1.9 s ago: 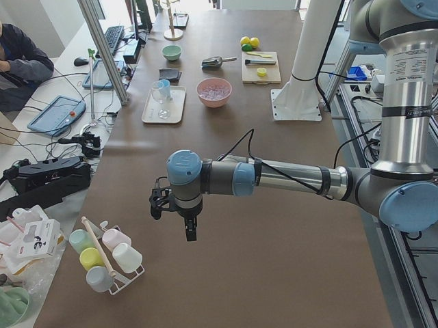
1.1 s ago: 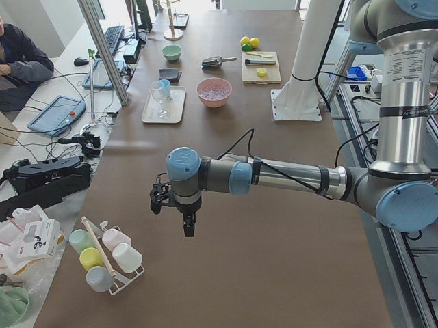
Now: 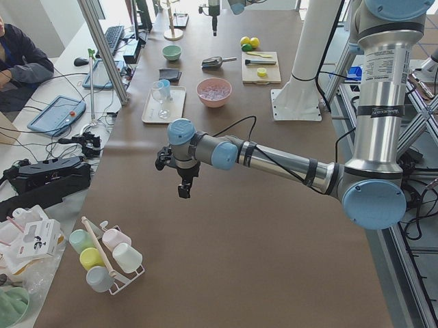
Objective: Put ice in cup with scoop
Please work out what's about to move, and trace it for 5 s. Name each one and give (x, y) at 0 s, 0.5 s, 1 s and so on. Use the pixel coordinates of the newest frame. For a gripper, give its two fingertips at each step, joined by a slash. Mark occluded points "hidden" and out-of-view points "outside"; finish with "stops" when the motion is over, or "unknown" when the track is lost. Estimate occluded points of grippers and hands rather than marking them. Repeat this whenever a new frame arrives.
metal scoop: (215, 62) (215, 62) (215, 62) (215, 62) (215, 62) (213, 57) (211, 51) (211, 47) (215, 47) (216, 49) (214, 55)
left gripper: (187, 198)/(182, 197) (196, 173)/(191, 172) (206, 147)/(200, 146) (213, 128)/(207, 128) (215, 124)/(210, 123) (216, 115)/(211, 115) (217, 106)/(211, 106) (218, 99)/(211, 99) (218, 97)/(211, 97) (218, 94)/(212, 94) (219, 94)/(214, 94)
right gripper: (215, 36)/(215, 33) (220, 46)/(220, 43) (226, 56)/(226, 53) (230, 63)/(230, 60) (231, 63)/(231, 60) (229, 56)/(228, 53) (227, 49)/(226, 47) (225, 43)/(224, 40) (224, 37)/(222, 36) (221, 36)/(218, 35) (217, 40)/(214, 40)

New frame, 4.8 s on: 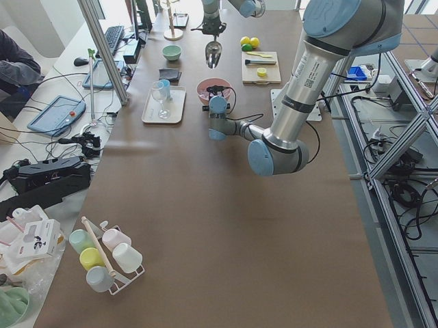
metal scoop: (214, 53) (216, 59) (216, 63) (216, 68) (216, 70) (215, 72) (215, 75) (214, 78) (213, 80) stops
right gripper: (216, 38)/(214, 38) (218, 44)/(215, 44) (218, 49)/(215, 49) (218, 55)/(215, 55) (217, 57)/(215, 57) (217, 60)/(214, 60) (216, 63)/(213, 63) (214, 66)/(211, 66) (215, 69)/(212, 69) stops

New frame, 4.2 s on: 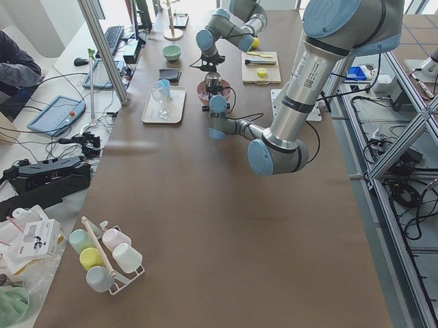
metal scoop: (213, 81) (212, 82) (211, 83) (211, 83) (211, 83) (211, 84) (212, 84) (213, 81) (212, 77) (210, 73) (208, 69)
right gripper: (215, 70)/(212, 70) (215, 71)/(213, 71) (216, 71)/(213, 71) (217, 72)/(214, 71) (217, 71)/(214, 71) (218, 72)/(215, 71) (220, 73)/(217, 72) (222, 70)/(219, 69) (222, 68)/(219, 67) (222, 66)/(219, 64) (221, 64)/(219, 62)

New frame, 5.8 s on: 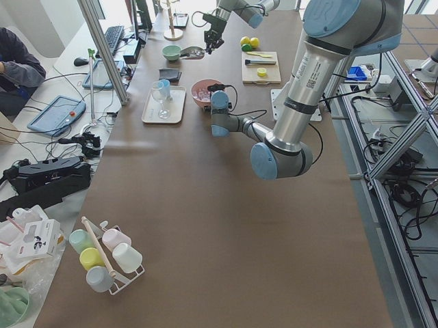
metal scoop: (194, 53) (189, 55) (186, 57) (182, 60) (177, 64) (172, 68) (171, 62) (170, 55) (172, 46) (183, 28) (192, 32)
left gripper: (216, 100)/(210, 100) (212, 109)/(207, 108) (209, 114)/(205, 113) (206, 122)/(201, 121) (202, 133)/(197, 131) (198, 143)/(192, 140) (196, 171)/(191, 168) (194, 200)/(190, 197) (193, 227)/(190, 225) (195, 244)/(194, 241) (196, 245)/(195, 242)
right gripper: (209, 53)/(208, 51) (206, 54)/(205, 51) (204, 53)/(203, 51) (201, 54)/(198, 51) (195, 55)/(193, 53) (189, 57)/(187, 55) (188, 51)/(186, 48) (187, 44)/(185, 41) (189, 35)/(187, 32) (201, 21)/(199, 18) (208, 27)/(207, 24)

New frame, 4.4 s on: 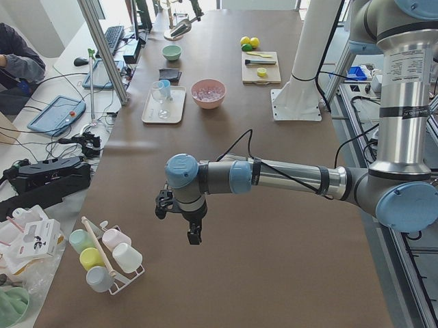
metal scoop: (182, 27) (191, 32) (200, 36) (208, 40) (213, 44) (215, 45) stops
left gripper: (195, 244)/(194, 241) (196, 245)/(195, 242) (196, 247)/(196, 243) (197, 248)/(197, 245) (200, 250)/(200, 247) stops
right gripper: (200, 20)/(198, 17) (207, 26)/(206, 23) (215, 33)/(214, 29) (222, 38)/(221, 34) (227, 41)/(226, 38) (229, 44)/(228, 41) (228, 46)/(228, 43) (228, 48)/(227, 45) (228, 49)/(227, 46) outside outside

